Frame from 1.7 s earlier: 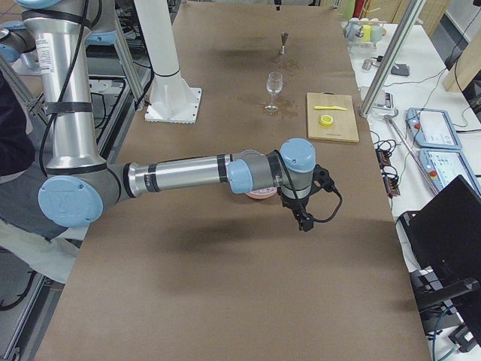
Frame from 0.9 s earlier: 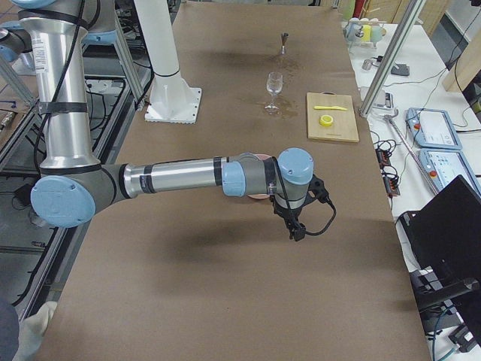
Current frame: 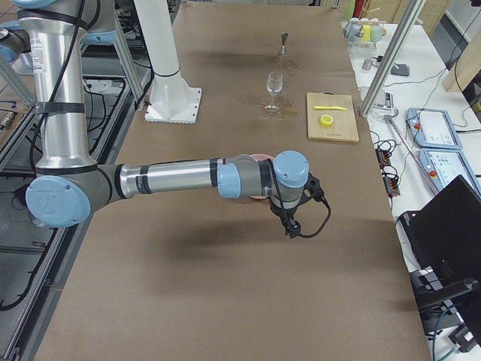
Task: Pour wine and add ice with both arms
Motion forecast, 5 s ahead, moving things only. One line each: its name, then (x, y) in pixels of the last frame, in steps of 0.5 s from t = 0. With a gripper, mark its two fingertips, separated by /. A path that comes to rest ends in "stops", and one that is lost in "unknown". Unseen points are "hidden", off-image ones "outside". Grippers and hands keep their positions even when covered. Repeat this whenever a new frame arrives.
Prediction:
robot's left gripper: outside/(262, 0) outside (276, 10)/(271, 15) (277, 27)/(273, 31) (280, 32)/(276, 37) (280, 38)/(275, 44) (283, 43)/(279, 49) (286, 40)/(282, 47) stops

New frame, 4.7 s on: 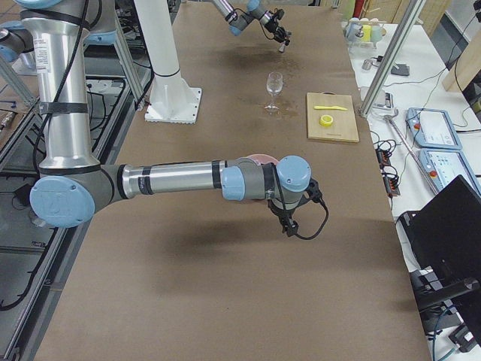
steel jigger: (285, 42) (284, 45) (283, 47) (282, 50) (281, 54) (279, 58) (279, 58) (280, 58) (280, 57) stops
robot's left gripper: (286, 45)/(285, 47) (288, 42)/(287, 44) (291, 40)/(289, 42) (285, 50)/(283, 53) (281, 62)/(278, 66) stops
robot's right gripper: (272, 207)/(285, 230) (273, 195)/(289, 216) (270, 181)/(287, 201) (268, 172)/(284, 192) stops

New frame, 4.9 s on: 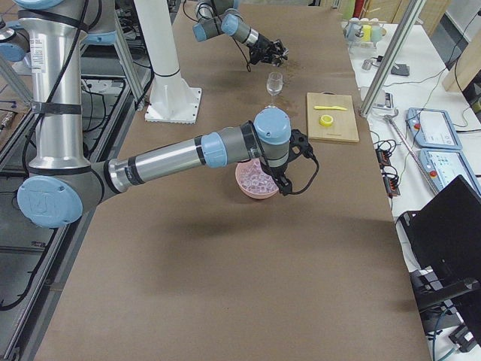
steel jigger: (281, 56) (287, 49) (293, 43) (298, 38) (297, 37) (296, 37) (296, 37) (294, 36) (295, 38) (294, 41) (293, 42)
robot's left gripper: (284, 60)/(280, 64) (286, 57)/(283, 62) (299, 42)/(297, 47) (299, 41)/(298, 44) (299, 41)/(298, 44) (298, 41)/(297, 43) (297, 38)/(296, 41) (295, 38)/(294, 41) (295, 39)/(294, 41) (295, 38)/(293, 42) (293, 35)/(290, 41)

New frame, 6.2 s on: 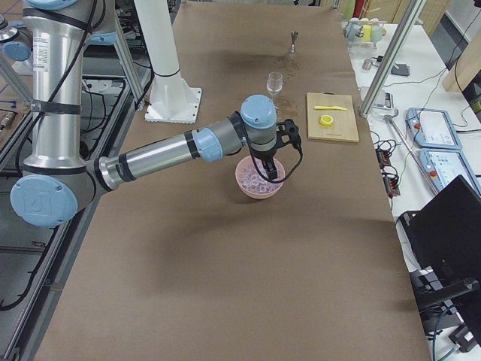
robot's right gripper: (258, 156)/(266, 177) (254, 165)/(257, 183) (260, 170)/(262, 186) (266, 171)/(267, 185) (264, 177)/(264, 178) (266, 172)/(266, 174) (267, 166)/(268, 180) (264, 166)/(264, 180) (261, 169)/(262, 181) (261, 174)/(261, 180) (261, 175)/(261, 175)

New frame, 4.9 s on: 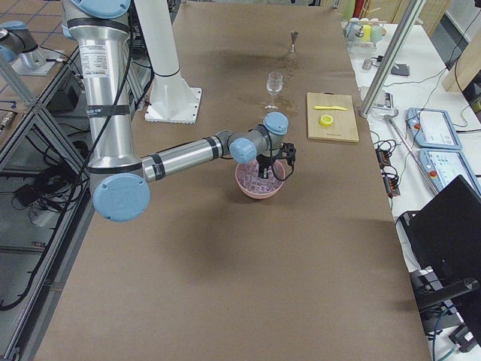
clear ice cube: (259, 180) (259, 180) (259, 180) (259, 180) (259, 180) (260, 179) (261, 176) (262, 172) (266, 142) (271, 107) (276, 72)
robot's right gripper: (260, 177)/(260, 177) (261, 171)/(261, 172) (259, 167)/(260, 181) (256, 165)/(257, 183) (255, 166)/(256, 182) (255, 168)/(256, 181) (255, 173)/(255, 180) (260, 163)/(261, 168) (269, 110)/(269, 115) (274, 75)/(273, 79) (277, 68)/(276, 72)

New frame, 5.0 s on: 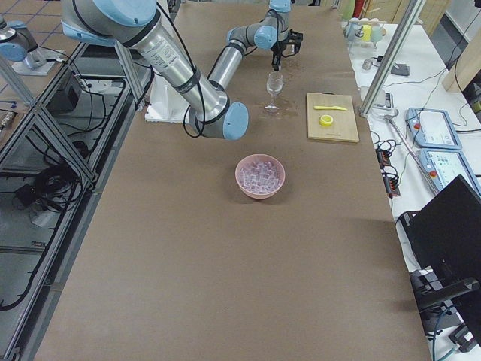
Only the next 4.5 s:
clear ice cube: (276, 71) hidden hidden hidden (274, 89) stops
robot's left gripper: (291, 3)/(290, 5) (292, 3)/(291, 5) (292, 2)/(292, 5) (285, 5)/(284, 9) outside/(275, 3) outside outside outside outside outside
robot's right gripper: (277, 68)/(276, 72) (278, 68)/(276, 78) (274, 96)/(274, 111) (271, 142)/(277, 160) (274, 185)/(285, 206) (273, 193)/(284, 215) (272, 192)/(284, 214) (272, 193)/(284, 215) (273, 191)/(284, 213) (271, 196)/(282, 218)

